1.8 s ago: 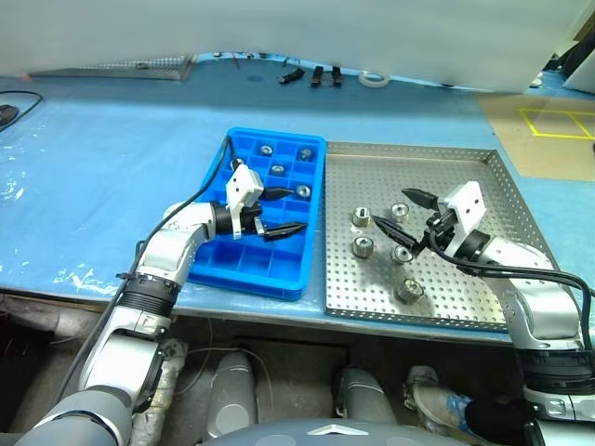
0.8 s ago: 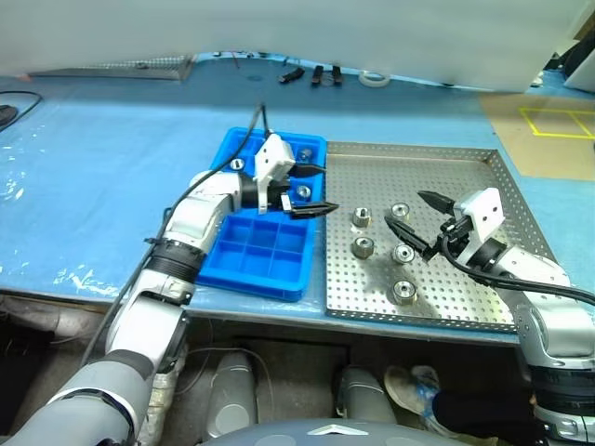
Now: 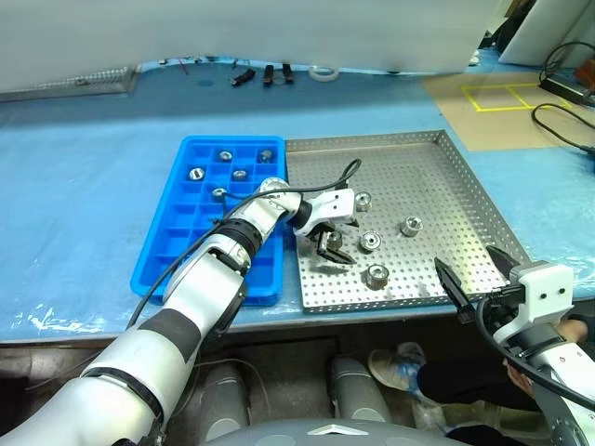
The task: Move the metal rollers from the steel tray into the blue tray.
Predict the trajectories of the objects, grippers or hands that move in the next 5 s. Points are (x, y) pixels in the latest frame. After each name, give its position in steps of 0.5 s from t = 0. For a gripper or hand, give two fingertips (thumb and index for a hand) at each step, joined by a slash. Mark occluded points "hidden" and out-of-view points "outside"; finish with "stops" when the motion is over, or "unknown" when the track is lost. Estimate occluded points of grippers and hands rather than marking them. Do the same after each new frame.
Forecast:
metal roller: (334, 240) (328, 240) (329, 242) (338, 229) (288, 206) (239, 193) (232, 197) (233, 203) (209, 211) (189, 218) (186, 220)
metal roller: hidden hidden hidden (324, 216) (351, 218) hidden hidden (375, 221) (356, 217) (337, 214) (335, 214)
metal roller: (377, 277) (376, 275) (375, 275) (374, 275) (397, 287) (416, 299) (422, 302) (419, 300) (400, 289) (385, 281) (382, 279)
metal roller: (370, 242) (366, 241) (366, 241) (366, 241) (390, 252) (414, 262) (422, 265) hidden (388, 247) (380, 245) (375, 245)
metal roller: (363, 202) (358, 201) (358, 201) (359, 201) hidden hidden hidden hidden (380, 205) (373, 203) (370, 203)
left gripper: (356, 263)/(359, 226) (336, 263)/(338, 230) (336, 259)/(338, 235) (345, 245)/(350, 223) (300, 217)/(296, 196) (253, 199)/(241, 182) (245, 197)/(226, 185) (281, 183)/(258, 170) (341, 191)/(321, 180) (359, 211)/(344, 200) (350, 218)/(343, 205)
right gripper: (435, 258)/(487, 246) (417, 264)/(467, 250) (396, 276)/(440, 258) (382, 275)/(423, 251) (342, 241)/(370, 208) (307, 224)/(325, 185) (300, 227)/(316, 186) (311, 220)/(333, 183) (339, 219)/(374, 188) (361, 223)/(405, 196) (365, 226)/(410, 201)
human hand: (505, 362)/(521, 387) (529, 340)/(538, 357) (524, 334)/(531, 349) (530, 332)/(538, 345) outside outside outside outside outside outside outside

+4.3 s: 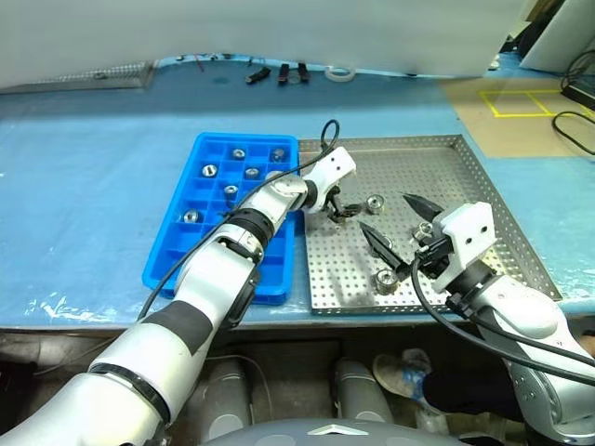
metal roller: (191, 217) (187, 219) (185, 220) (183, 221) hidden (238, 202) (237, 201) (236, 201) hidden (181, 221) (167, 228)
metal roller: (337, 214) (336, 214) (334, 211) (332, 190) (278, 202) (232, 227) (219, 241) (214, 249) (197, 256) (168, 274) (156, 283)
metal roller: (386, 282) (383, 280) (381, 279) (380, 278) (400, 289) (420, 301) (424, 303) (419, 299) (403, 290) (377, 277) (366, 272)
metal roller: (381, 245) (377, 245) (374, 244) (373, 244) (397, 253) (420, 263) (424, 265) (419, 263) (399, 255) (375, 243) hidden
metal roller: (423, 232) (420, 230) (417, 228) (417, 228) hidden hidden hidden hidden hidden (413, 226) (398, 221)
metal roller: (375, 203) (371, 203) (368, 202) (367, 202) hidden hidden hidden hidden hidden (364, 202) (350, 199)
left gripper: (363, 208)/(344, 198) (354, 215)/(343, 203) (347, 217)/(341, 203) (348, 198)/(337, 181) (295, 210)/(282, 192) (249, 233)/(234, 218) (237, 236)/(218, 219) (254, 228)/(233, 205) (329, 227)/(321, 198) (379, 274)/(379, 240) (380, 293)/(384, 259)
right gripper: (359, 221)/(403, 194) (364, 225)/(408, 199) (367, 227)/(411, 201) (366, 223)/(409, 195) (331, 219)/(358, 181) (297, 224)/(312, 180) (293, 226)/(306, 183) (305, 225)/(322, 184) (348, 229)/(380, 195) (401, 244)/(451, 220) (411, 247)/(464, 226)

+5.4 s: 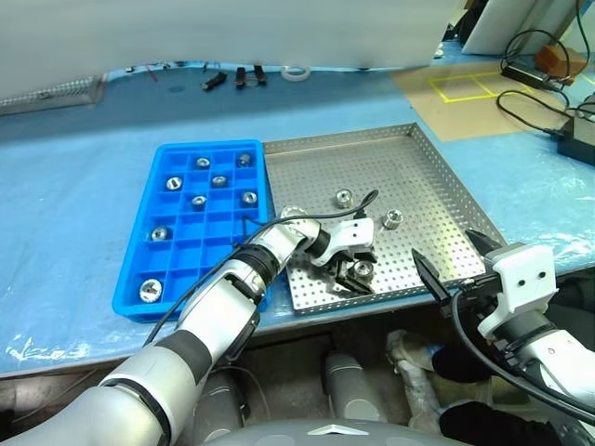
metal roller: (151, 291) (147, 294) (147, 294) hidden (214, 253) (213, 252) (205, 254) hidden hidden hidden hidden
metal roller: (363, 271) (358, 270) (345, 229) (294, 211) (254, 216) (248, 228) hidden hidden hidden (220, 239) (218, 239)
metal roller: hidden hidden hidden (393, 251) (420, 261) (418, 260) hidden (388, 247) (388, 247) (387, 242) (373, 216)
metal roller: (392, 219) (388, 217) (388, 217) hidden hidden hidden hidden (427, 236) (427, 234) (430, 234) hidden
metal roller: (344, 198) (339, 197) hidden (377, 206) hidden hidden hidden (381, 206) stops
left gripper: (373, 293)/(377, 260) (373, 286)/(374, 267) (367, 242)/(363, 222) (314, 218)/(305, 201) (275, 217)/(257, 202) (268, 221)/(243, 203) (307, 216)/(289, 188) (345, 219)/(331, 189) (348, 237)/(339, 201) (343, 240)/(333, 205) (333, 239)/(322, 205)
right gripper: (412, 248)/(465, 230) (407, 245)/(460, 226) (378, 253)/(420, 225) (341, 231)/(369, 194) (314, 233)/(332, 192) (314, 230)/(333, 189) (339, 230)/(367, 196) (377, 242)/(415, 222) (374, 240)/(408, 226) (374, 245)/(399, 235) (359, 221)/(383, 209)
human hand: outside outside (517, 315)/(521, 328) (510, 365)/(521, 394) outside outside outside outside outside outside outside

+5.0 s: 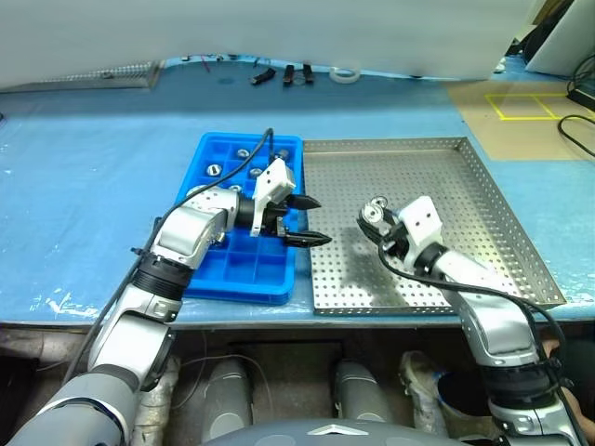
metal roller: hidden (200, 257) (214, 250) (218, 248) hidden hidden hidden hidden hidden (203, 253) (219, 245)
metal roller: (218, 239) (236, 232) (250, 227) (247, 228) (231, 231) (221, 233) (220, 235) (220, 236) (224, 233) (237, 227) (255, 224)
metal roller: (372, 215) (320, 188) (292, 196) (290, 203) hidden hidden hidden hidden hidden (272, 208) (289, 206)
metal roller: hidden hidden (471, 257) (475, 260) hidden hidden hidden (426, 232) (390, 219) (320, 207) (308, 232)
metal roller: (378, 205) hidden hidden (415, 219) (396, 212) (383, 206) (382, 206) (381, 205) (379, 205) hidden (426, 222)
left gripper: (332, 239)/(322, 205) (287, 227)/(268, 198) (263, 223)/(239, 199) (278, 222)/(256, 196) (312, 219)/(293, 191) (335, 218)/(318, 188) (332, 221)/(316, 190) (329, 224)/(314, 193) (311, 226)/(295, 196) (280, 230)/(260, 202) (264, 239)/(240, 213)
right gripper: (358, 219)/(382, 207) (308, 197)/(328, 180) (283, 206)/(298, 186) (305, 209)/(321, 192) (354, 199)/(378, 190) (397, 204)/(424, 199) (404, 214)/(429, 209) (410, 225)/(434, 218) (373, 218)/(393, 208) (303, 215)/(314, 196) (292, 239)/(300, 220)

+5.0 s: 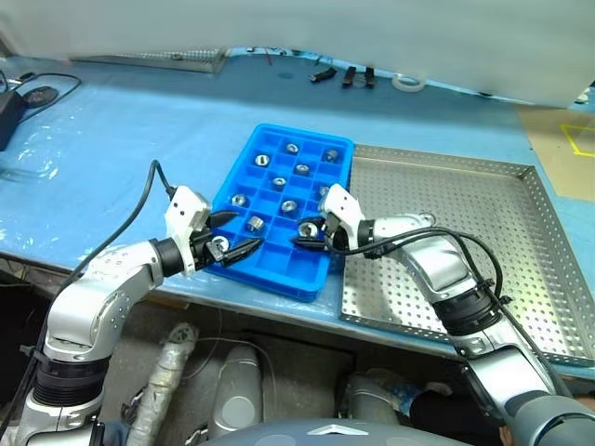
metal roller: (239, 200) (235, 200) hidden hidden hidden hidden hidden (247, 197) (255, 195) (249, 196) hidden
metal roller: (219, 245) hidden (195, 253) (194, 253) (193, 254) (193, 254) (197, 252) (223, 241) (235, 237) (230, 238) (204, 248)
metal roller: (255, 224) (252, 224) hidden hidden hidden hidden (232, 225) (256, 222) (269, 220) (264, 220) (238, 227)
metal roller: (289, 206) (285, 206) (267, 207) (262, 208) (261, 208) (261, 208) (265, 208) (290, 206) hidden (295, 204) (271, 206)
metal roller: (308, 231) (308, 238) (288, 237) (287, 240) (287, 239) (287, 239) (290, 238) hidden hidden (314, 237) (293, 237)
metal roller: (426, 222) (422, 220) (399, 212) (393, 208) (392, 207) (391, 205) (339, 188) (294, 220) (287, 251) (284, 258) (262, 261)
left gripper: (263, 240)/(239, 214) (276, 234)/(253, 207) (300, 226)/(282, 196) (306, 227)/(289, 198) (306, 228)/(289, 199) (306, 228)/(289, 199) (281, 217)/(262, 188) (252, 238)/(225, 213) (251, 242)/(222, 218) (265, 220)/(240, 194) (305, 205)/(290, 176)
right gripper: (291, 240)/(299, 221) (300, 230)/(314, 205) (356, 184)/(384, 175) (378, 191)/(407, 188) (379, 201)/(403, 198) (378, 200)/(401, 197) (322, 188)/(343, 178) (276, 227)/(287, 210) (268, 250)/(275, 227) (284, 223)/(301, 198) (350, 191)/(381, 173)
human hand: outside outside (521, 376)/(526, 394) (509, 373)/(514, 394) (504, 371)/(509, 397) (504, 370)/(508, 398) (518, 375)/(526, 390) outside outside outside outside

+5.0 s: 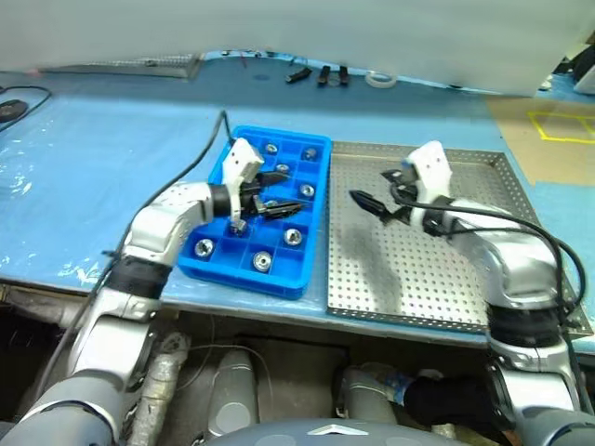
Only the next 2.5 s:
metal roller: (204, 248) hidden hidden hidden (191, 256) (191, 256)
metal roller: (238, 227) (220, 231) stops
metal roller: (293, 237) (276, 238) stops
metal roller: (262, 261) (244, 262) stops
left gripper: (305, 205)/(290, 176) (324, 220)/(310, 190) (320, 224)/(305, 197) (317, 216)/(301, 190) (311, 218)/(295, 191) (307, 218)/(292, 191)
right gripper: (350, 191)/(381, 173) (390, 225)/(430, 217) (390, 213)/(430, 205) (392, 206)/(432, 198) (385, 204)/(424, 195) (379, 206)/(418, 197)
human hand: outside (479, 372)/(485, 398) outside (464, 393)/(462, 405) (484, 389)/(484, 399) (486, 370)/(485, 380)

